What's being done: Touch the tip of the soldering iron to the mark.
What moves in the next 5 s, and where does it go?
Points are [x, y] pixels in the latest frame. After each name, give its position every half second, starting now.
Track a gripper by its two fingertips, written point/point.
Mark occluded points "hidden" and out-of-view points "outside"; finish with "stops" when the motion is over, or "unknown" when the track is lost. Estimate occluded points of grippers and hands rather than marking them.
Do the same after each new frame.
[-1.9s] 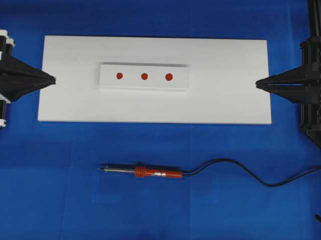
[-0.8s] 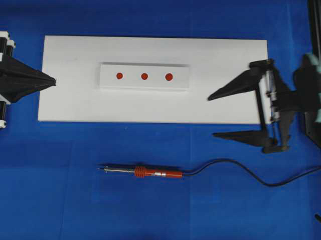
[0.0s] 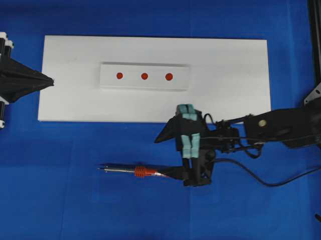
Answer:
red soldering iron: [141, 172] [141, 172] [141, 171] [141, 168] [146, 168] [153, 163] [157, 151] [158, 104] [162, 76] [166, 60] [173, 63]
robot's right gripper: [160, 175]/[160, 141] [154, 186]/[156, 155] [153, 185]/[155, 158] [151, 174]/[151, 170] [156, 170]/[156, 166] [170, 165]/[169, 160] [170, 159]/[170, 154] [172, 107]/[172, 102] [176, 67]/[176, 62] [176, 63]/[177, 58] [190, 68]/[191, 63]

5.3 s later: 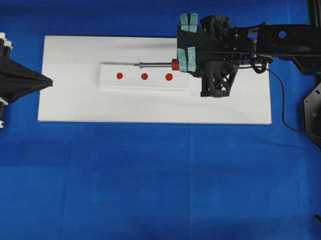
red soldering iron: [177, 64] [177, 64] [175, 67] [172, 69] [169, 72] [166, 74] [164, 76] [163, 75] [163, 74] [166, 57] [179, 58]
robot's right gripper: [193, 69]/[193, 64] [193, 68]/[193, 64] [193, 69]/[193, 64] [186, 71]/[186, 67] [174, 77]/[174, 73] [173, 78]/[174, 74] [173, 78]/[174, 74] [173, 78]/[174, 74] [172, 77]/[173, 73] [173, 60]/[173, 56] [175, 58]/[176, 54]

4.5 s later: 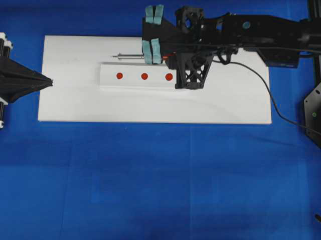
red soldering iron: [166, 56] [178, 58] [190, 60] [195, 61] [200, 62] [193, 67] [187, 73] [184, 75] stops
robot's right gripper: [173, 61]/[173, 56] [175, 58]/[176, 53] [199, 64]/[200, 59] [206, 65]/[206, 60] [206, 65]/[206, 60] [204, 66]/[205, 61] [197, 75]/[198, 71] [194, 78]/[195, 74] stops

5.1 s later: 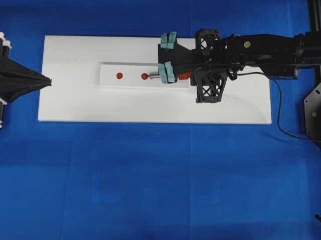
red soldering iron: [184, 76] [189, 62] [194, 55] [212, 58] [226, 59] [231, 60] [229, 62] [221, 68] [213, 75] stops
robot's right gripper: [194, 78]/[195, 74] [196, 64]/[197, 60] [200, 59]/[201, 54] [211, 61]/[212, 56] [232, 64]/[233, 59] [233, 64]/[234, 59] [233, 64]/[234, 59] [226, 72]/[226, 67] [222, 78]/[222, 74] stops

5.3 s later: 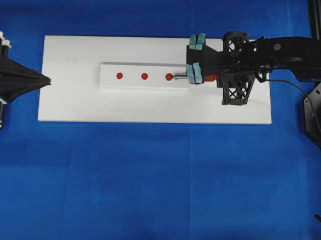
red soldering iron: [211, 77] [212, 77] [214, 83] [218, 97] [222, 111] [209, 125] [184, 138] [160, 152] [145, 164] [142, 172] [140, 173]
robot's left gripper: [46, 78]/[46, 81] [46, 78]/[46, 81] [45, 78]/[45, 81] [45, 77]/[45, 80] [45, 77]/[44, 80] [44, 79]/[43, 82] [44, 79]/[43, 83] [38, 81]/[38, 84] [38, 83]/[37, 87] stops
robot's right gripper: [221, 81]/[221, 77] [220, 81]/[221, 77] [224, 73]/[225, 69] [232, 63]/[233, 58] [228, 96]/[229, 91] [231, 154]/[232, 149] [209, 159]/[210, 154] [161, 161]/[161, 156] [153, 164]/[154, 160] [151, 174]/[152, 170] [148, 176]/[149, 172]

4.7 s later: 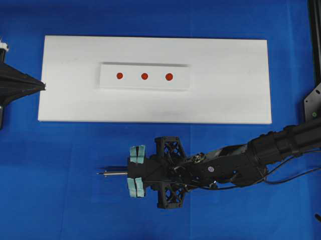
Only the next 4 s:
robot's right gripper: [150, 177]/[151, 172] [148, 176]/[149, 172] [148, 178]/[149, 170] [149, 187]/[154, 152] [162, 177]/[168, 139] [155, 125]/[164, 89] [165, 98]/[176, 63] [232, 90]/[241, 52] [266, 97]/[271, 60]

